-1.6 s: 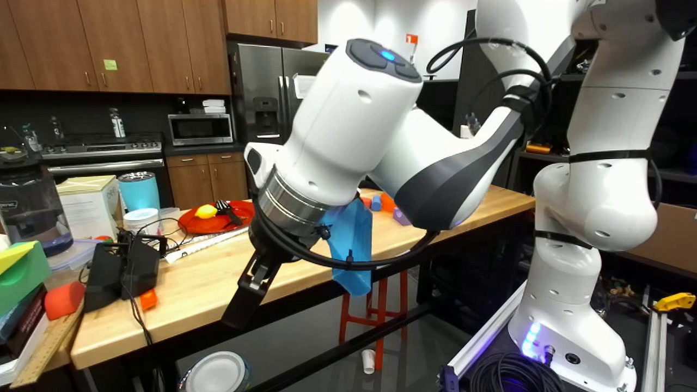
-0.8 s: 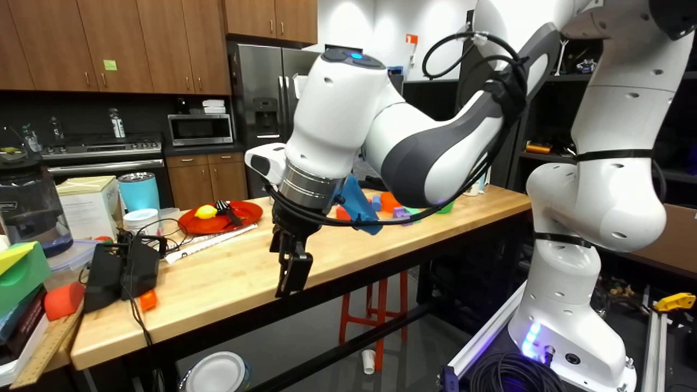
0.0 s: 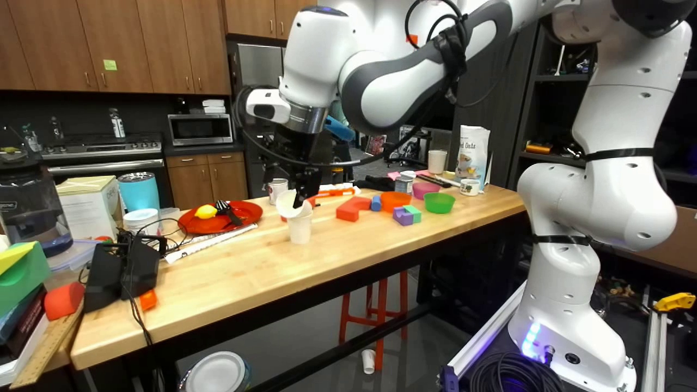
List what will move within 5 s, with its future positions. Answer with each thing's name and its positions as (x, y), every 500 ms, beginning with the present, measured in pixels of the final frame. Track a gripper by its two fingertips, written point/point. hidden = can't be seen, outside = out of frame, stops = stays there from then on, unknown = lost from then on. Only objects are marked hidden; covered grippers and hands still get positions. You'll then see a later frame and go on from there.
gripper: (269, 184)/(296, 207) (277, 142)/(302, 158) (270, 142)/(296, 153) (264, 157)/(288, 165) (265, 167)/(283, 173) (274, 177)/(282, 177) (284, 179)/(283, 179) (299, 182)/(295, 183) (303, 185)/(298, 185) (303, 186)/(299, 187) (299, 190)/(294, 190)

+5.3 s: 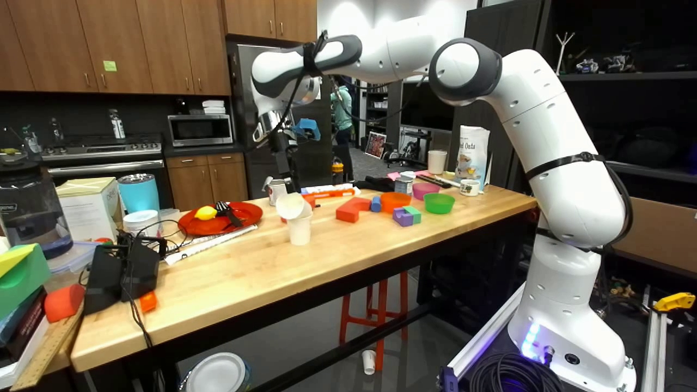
white paper cup: (293, 207) (292, 210) (292, 209) (292, 205) (284, 193) (264, 185) (240, 190) (216, 196) (227, 211) (223, 215) (206, 213)
gripper: (299, 194)/(293, 194) (299, 197)/(296, 197) (300, 196)/(299, 196) (299, 194)/(299, 194) (296, 180)/(295, 180) (273, 171)/(273, 171) (250, 181)/(250, 181) (234, 191)/(235, 191) (249, 206)/(249, 206) (247, 210)/(247, 210) (233, 208)/(234, 208)

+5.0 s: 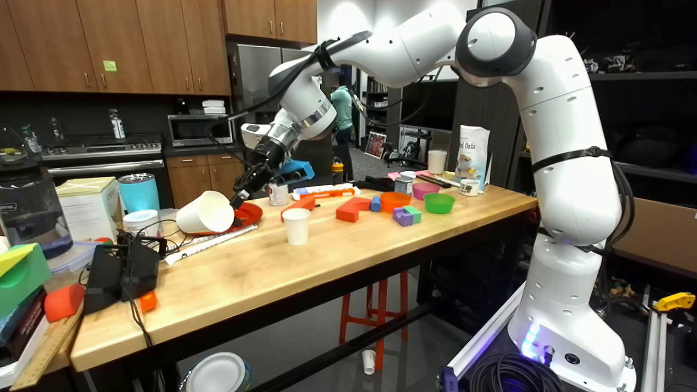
white paper cup: (206, 213) (198, 208) (198, 197) (200, 192) (203, 205) (207, 219) (207, 215) (205, 201) (205, 208) (205, 258) hidden
gripper: (233, 208)/(234, 208) (226, 206)/(226, 205) (220, 193)/(220, 193) (229, 193)/(229, 193) (250, 214)/(250, 214) (250, 235)/(250, 235) (227, 213)/(226, 212) (228, 202)/(228, 202) (227, 217)/(227, 217) (226, 219)/(226, 219) (226, 222)/(230, 214)

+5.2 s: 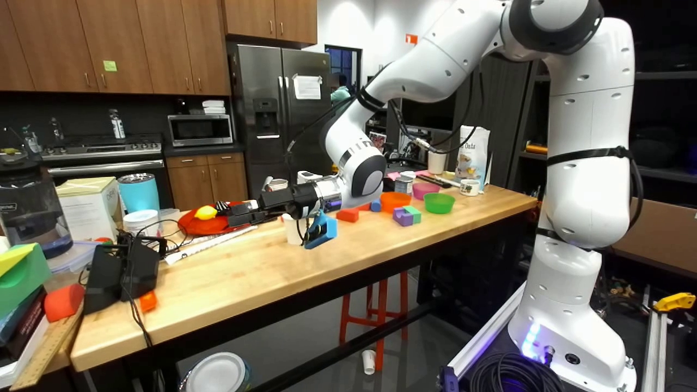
gripper: (228, 222)/(233, 212) (240, 220)/(241, 212) (250, 192)/(241, 194) (266, 229)/(261, 249) (288, 218)/(294, 245) (320, 178)/(330, 201) (314, 172)/(321, 189) (297, 184)/(302, 200) (289, 200)/(292, 212) (299, 207)/(301, 216) (299, 203)/(300, 211)

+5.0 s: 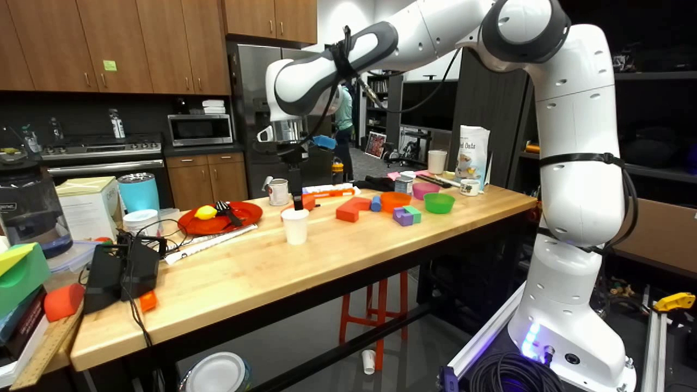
white paper cup: (295, 225) (295, 225) (295, 225) (287, 228) (283, 229) (289, 216) (316, 195) (339, 184) (354, 204) (384, 244) (413, 269)
gripper: (299, 203)/(300, 211) (294, 210)/(294, 217) (289, 218)/(289, 224) (282, 231)/(282, 235) (282, 236)/(282, 237) (287, 221)/(287, 221) (312, 202)/(312, 202) (333, 191)/(333, 191) (346, 213)/(346, 213) (369, 245)/(368, 245) (422, 313)/(421, 313)

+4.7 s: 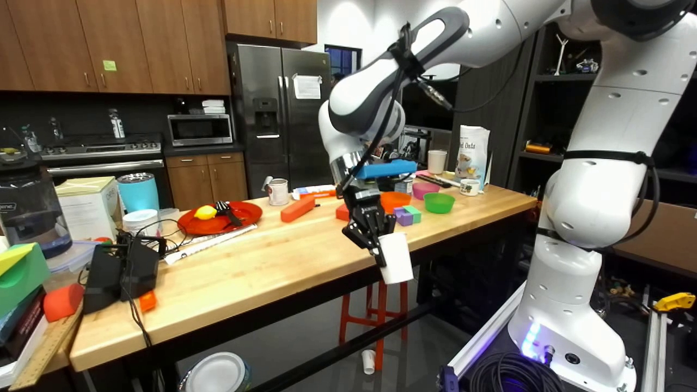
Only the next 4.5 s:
white paper cup: (394, 258) (422, 274) (450, 291) (462, 264) (472, 230) (469, 215) (439, 207) (400, 207) (370, 220) (343, 231)
gripper: (384, 266)/(384, 267) (436, 325)/(436, 325) (443, 311)/(442, 311) (448, 267)/(447, 268) (459, 246)/(458, 246) (459, 229)/(458, 229) (427, 218)/(427, 218) (391, 214)/(391, 215) (364, 230)/(364, 231) (340, 235)/(341, 241)

